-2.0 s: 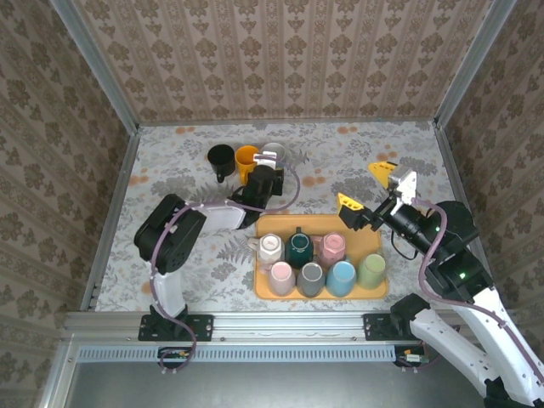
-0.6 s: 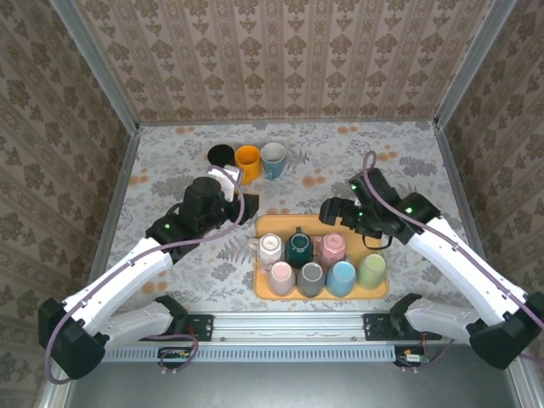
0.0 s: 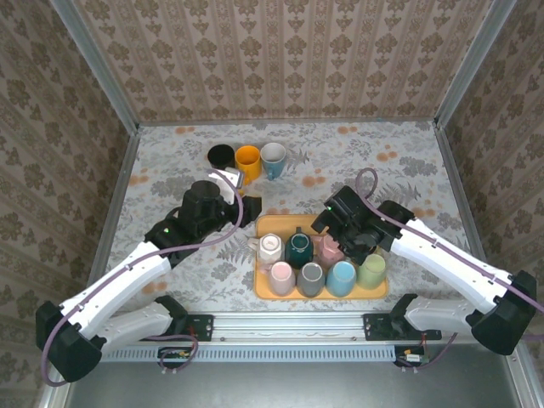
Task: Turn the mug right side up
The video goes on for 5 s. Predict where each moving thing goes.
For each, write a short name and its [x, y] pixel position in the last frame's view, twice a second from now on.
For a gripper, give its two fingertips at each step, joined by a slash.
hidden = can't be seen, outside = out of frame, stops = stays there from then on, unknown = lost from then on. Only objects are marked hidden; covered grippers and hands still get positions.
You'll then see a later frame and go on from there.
pink mug with white interior: [332, 248] [330, 248] [329, 248] [327, 243] [327, 244] [326, 246] [326, 245] [327, 235] [309, 201] [295, 173] [298, 173]
robot's left gripper: [243, 193]/[259, 198] [242, 192]/[259, 197] [240, 191]/[257, 196] [240, 191]/[257, 197] [240, 191]/[258, 197] [240, 191]/[258, 197] [240, 191]/[258, 198] [239, 191]/[257, 198] [246, 189]/[264, 197] [265, 195]/[269, 192] [268, 191]/[268, 186]
robot's right gripper: [319, 230]/[346, 252] [320, 233]/[346, 253] [321, 233]/[348, 250] [314, 211]/[340, 226] [320, 221]/[348, 239] [317, 229]/[343, 249] [321, 233]/[338, 246] [330, 220]/[347, 234] [314, 182]/[334, 186] [296, 181]/[311, 169] [302, 187]/[315, 170]

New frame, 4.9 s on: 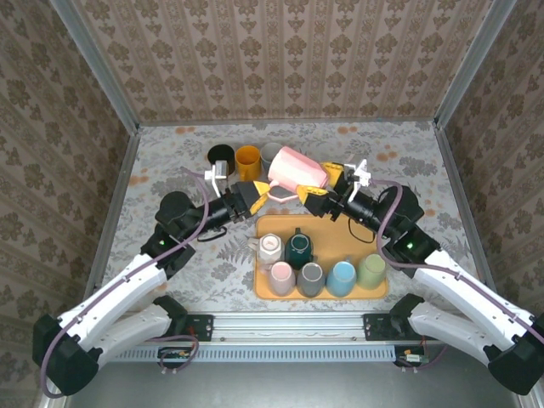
pink mug with white interior: [298, 173] [298, 176] [299, 177] [299, 176] [297, 166] [295, 156] stops
robot's left gripper: [268, 192]/[268, 187] [277, 191]/[277, 189] [286, 193]/[285, 190] [291, 197]/[291, 197] [282, 193]/[283, 193] [284, 166]/[288, 167] [294, 163]/[298, 164] [293, 171]/[297, 172] [293, 171]/[298, 171] [286, 172]/[298, 173] [277, 152]/[296, 155]
robot's right gripper: [301, 184]/[315, 169] [301, 189]/[314, 172] [304, 189]/[317, 171] [304, 191]/[317, 174] [311, 189]/[335, 166] [338, 185]/[371, 173] [359, 186]/[395, 178] [358, 191]/[394, 182] [359, 192]/[395, 184] [358, 194]/[395, 185] [339, 201]/[370, 190]

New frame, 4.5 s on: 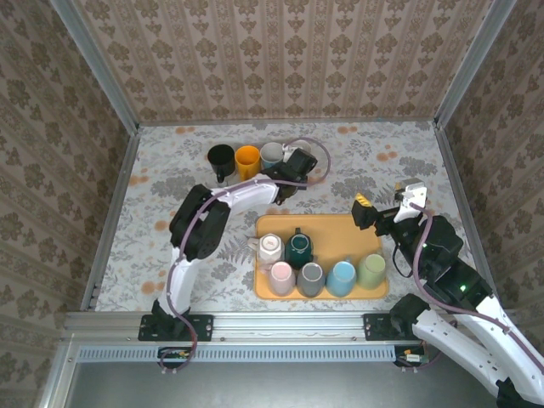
dark green mug: [299, 249] [299, 249] [299, 249] [299, 249] [299, 249] [301, 246] [304, 229] [308, 212] [311, 212] [312, 212] [314, 216]
robot's left gripper: [286, 172]/[298, 173] [276, 152]/[296, 155] [229, 178]/[251, 184] [229, 180]/[250, 187] [229, 180]/[250, 187] [229, 179]/[250, 187] [229, 180]/[250, 187] [229, 174]/[249, 179] [248, 185]/[260, 182] [279, 205]/[283, 195] [291, 213]/[295, 202]
robot's right gripper: [358, 194]/[395, 185] [338, 201]/[369, 190] [298, 229]/[325, 217] [294, 255]/[313, 229] [294, 256]/[312, 232] [294, 254]/[309, 236] [301, 238]/[315, 222] [317, 238]/[325, 213] [321, 231]/[318, 209] [324, 226]/[315, 209] [329, 231]/[317, 214]

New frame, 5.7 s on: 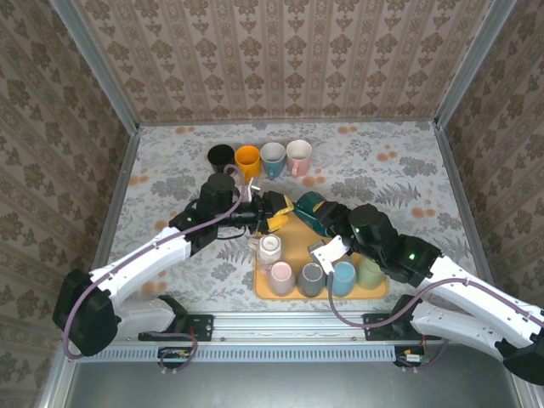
dark green mug: [316, 213] [318, 216] [313, 218] [313, 217] [311, 216] [302, 198] [313, 179] [330, 171] [329, 164] [325, 160] [325, 160]
robot's left gripper: [288, 219]/[293, 208] [293, 218]/[298, 209] [296, 219]/[301, 209] [299, 215]/[301, 211] [297, 213]/[299, 210] [286, 190]/[288, 188] [305, 183]/[309, 185] [327, 175]/[331, 177] [325, 169]/[329, 171] [320, 166]/[324, 167] [316, 158]/[327, 162]
robot's right gripper: [328, 227]/[317, 211] [331, 229]/[319, 213] [326, 231]/[314, 215] [327, 230]/[314, 215] [326, 233]/[312, 208] [319, 232]/[327, 192] [348, 181]/[385, 159] [372, 175]/[414, 162] [372, 180]/[414, 167] stops

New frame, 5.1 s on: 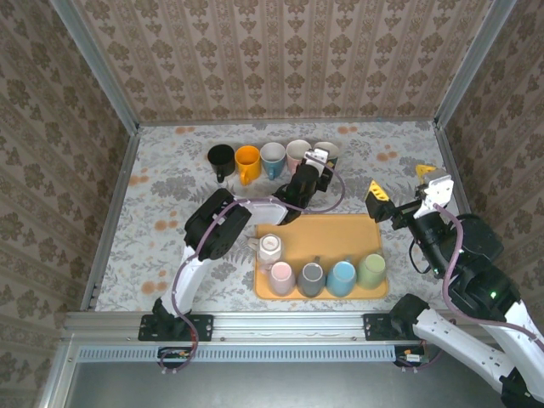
white mug: [269, 248] [269, 248] [269, 248] [269, 248] [269, 248] [269, 248] [270, 248] [272, 247] [269, 227] [262, 197] [258, 171]
robot's left gripper: [315, 159]/[328, 163] [306, 158]/[334, 168] [311, 153]/[334, 182] [266, 192]/[266, 225] [276, 221]/[264, 251] [278, 231]/[265, 258] [277, 238]/[264, 260] [278, 237]/[268, 256] [267, 199]/[265, 225] [240, 183]/[259, 190] [246, 178]/[253, 172]
robot's right gripper: [373, 181]/[415, 167] [371, 183]/[412, 169] [362, 196]/[400, 177] [363, 201]/[398, 183] [361, 214]/[393, 194] [359, 217]/[391, 197] [351, 223]/[381, 204] [348, 226]/[376, 208] [347, 215]/[378, 196] [314, 220]/[338, 205] [292, 202]/[303, 206]

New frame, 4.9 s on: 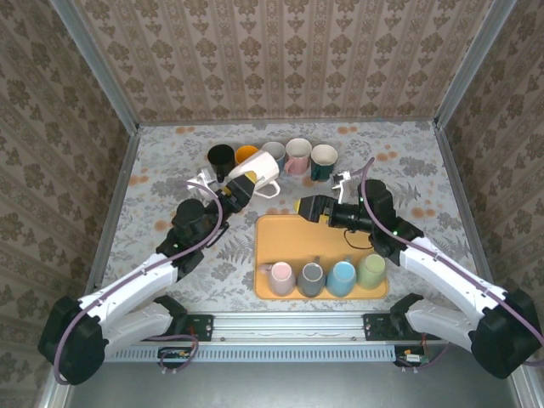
white mug: [256, 173] [264, 168] [268, 172] [279, 173] [316, 169] [341, 167] [346, 165] [351, 164] stops
robot's left gripper: [242, 181]/[251, 174] [253, 176]/[256, 172] [260, 179]/[261, 175] [262, 182]/[263, 178] [225, 179]/[245, 178] [224, 185]/[256, 198] [224, 190]/[255, 206] stops
robot's right gripper: [295, 205]/[310, 208] [287, 194]/[288, 196] [284, 191]/[283, 192] [284, 193]/[284, 194] [316, 196]/[319, 195] [349, 185]/[354, 184] [357, 176]/[362, 175] [353, 178]/[358, 179] [348, 173]/[355, 174] stops

